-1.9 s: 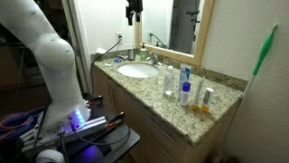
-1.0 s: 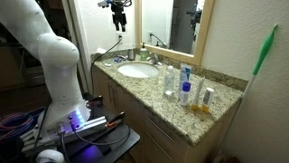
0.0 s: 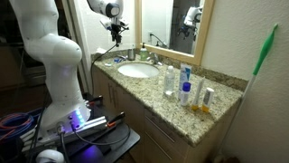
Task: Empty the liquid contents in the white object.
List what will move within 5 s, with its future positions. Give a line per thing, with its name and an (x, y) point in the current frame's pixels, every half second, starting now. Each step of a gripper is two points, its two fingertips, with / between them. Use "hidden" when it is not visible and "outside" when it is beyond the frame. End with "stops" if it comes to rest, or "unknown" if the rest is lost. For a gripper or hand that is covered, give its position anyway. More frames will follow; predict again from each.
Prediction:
gripper: (118, 46)/(114, 41) (116, 48)/(113, 43) (109, 56)/(109, 50) (107, 58)/(107, 52) (105, 59)/(106, 54) (103, 63)/(106, 59) (103, 64)/(106, 59) (103, 66)/(106, 62) stops

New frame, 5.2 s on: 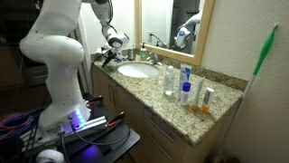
gripper: (103, 67)/(106, 64) (103, 67)/(106, 65) (104, 67)/(106, 65) (105, 66)/(105, 66) (103, 65)/(105, 64) (90, 55)/(94, 54) (96, 57)/(102, 55) (97, 55)/(104, 54) (102, 62)/(110, 60) (102, 65)/(111, 63) (105, 66)/(114, 64)

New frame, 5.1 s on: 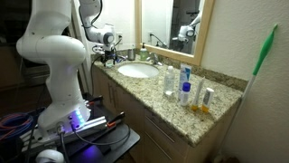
small white contact lens case: (109, 66) (109, 66) (110, 66) (110, 66) (114, 67) (126, 51) (134, 40) hidden hidden hidden hidden
gripper: (105, 66)/(114, 64) (107, 67)/(113, 65) (107, 67)/(112, 66) (108, 67)/(111, 66) (112, 67)/(115, 66) (121, 57)/(124, 56) (135, 41)/(138, 39) (139, 30)/(143, 27) (125, 38)/(128, 36) (111, 52)/(113, 49) (112, 51)/(115, 49)

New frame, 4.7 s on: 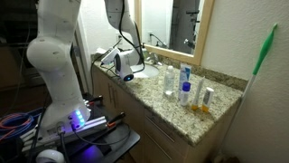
gripper: (111, 52)/(114, 49) (116, 49)/(119, 47) (114, 35)/(118, 34) (112, 29)/(116, 28) (116, 28)/(121, 28) (121, 35)/(126, 35) (115, 42)/(119, 42) (114, 44)/(118, 45) (104, 53)/(107, 55) (103, 57)/(106, 59) (99, 58)/(102, 60)

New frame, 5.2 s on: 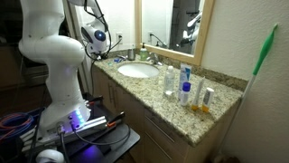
small white contact lens case: (99, 58) (95, 67) (90, 70) (90, 79) (93, 84) (95, 90) (96, 88) (93, 85) (91, 80) (90, 64) (92, 57)
gripper: (98, 58)/(101, 59) (93, 68)/(97, 69) (90, 69)/(94, 70) (87, 77)/(91, 77) (94, 86)/(98, 86) (94, 91)/(98, 90) (96, 89)/(100, 87) (90, 86)/(93, 84) (89, 82)/(92, 79) (86, 65)/(88, 62) (91, 61)/(94, 58)

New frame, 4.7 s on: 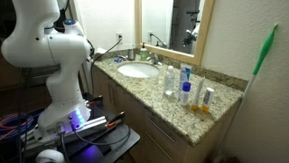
small white contact lens case: (89, 59) (93, 56) (99, 51) (104, 46) (104, 50) (105, 55) (105, 59) (105, 60) (107, 62) (108, 64) (108, 67)
gripper: (88, 61)/(91, 58) (92, 59)/(95, 57) (100, 47)/(103, 45) (103, 48)/(106, 47) (103, 51)/(107, 50) (105, 58)/(109, 57) (103, 61)/(107, 60) (103, 61)/(107, 60) (106, 63)/(110, 63) (106, 65)/(110, 65) (106, 68)/(110, 68)

